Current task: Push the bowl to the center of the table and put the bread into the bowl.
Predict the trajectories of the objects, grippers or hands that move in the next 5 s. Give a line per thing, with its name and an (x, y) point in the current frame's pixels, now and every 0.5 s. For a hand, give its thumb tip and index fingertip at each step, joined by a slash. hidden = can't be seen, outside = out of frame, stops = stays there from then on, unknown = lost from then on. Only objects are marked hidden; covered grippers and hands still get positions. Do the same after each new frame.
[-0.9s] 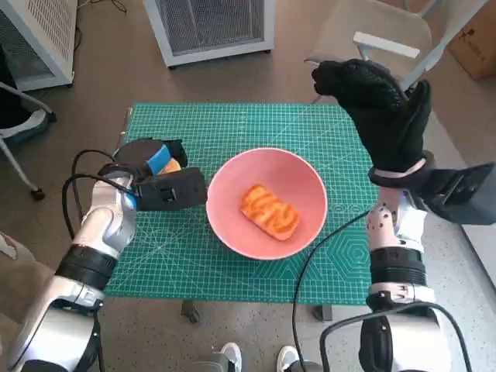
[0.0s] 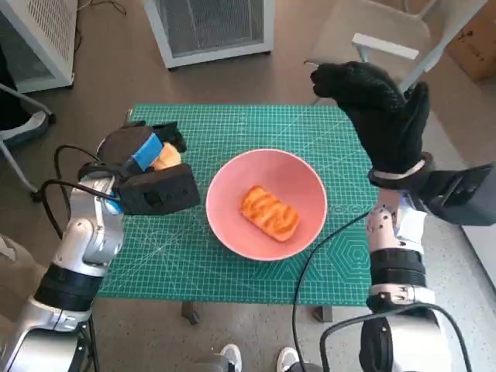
pale round bread roll: (161, 154) (172, 142) (199, 141) (229, 148) (256, 153) (266, 164) (264, 174) (266, 177) (273, 181) (281, 186) (288, 192)
left robot hand: (169, 172)/(184, 149) (181, 164)/(198, 133) (208, 166)/(229, 132) (234, 173)/(259, 142) (258, 180)/(285, 150) (264, 189)/(294, 163) (262, 198)/(290, 173) (265, 201)/(292, 170) (269, 200)/(296, 154) (268, 193)/(289, 134) (267, 186)/(282, 113)
right robot hand: (422, 83)/(314, 77) (420, 82)/(312, 77) (421, 81)/(312, 77) (423, 83)/(314, 78) (427, 86)/(318, 79) (428, 85)/(317, 78) (428, 86)/(318, 79) (429, 85)/(319, 78) (431, 83)/(320, 76) (433, 82)/(321, 75) (435, 80)/(321, 74)

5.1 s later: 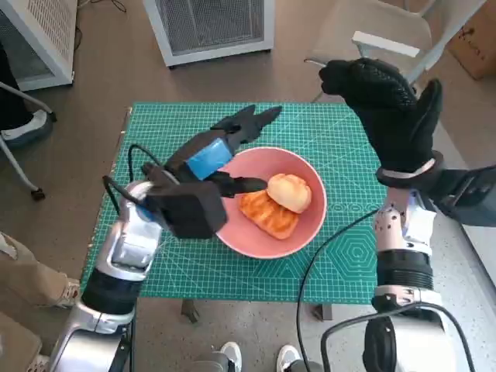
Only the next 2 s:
left robot hand: (267, 184)/(281, 109) (212, 141)/(203, 65) (184, 117)/(168, 48) (174, 114)/(162, 41) (164, 124)/(150, 36)
right robot hand: (436, 80)/(322, 74) (441, 77)/(327, 68) (436, 74)/(325, 66) (438, 71)/(325, 60) (446, 67)/(330, 55)

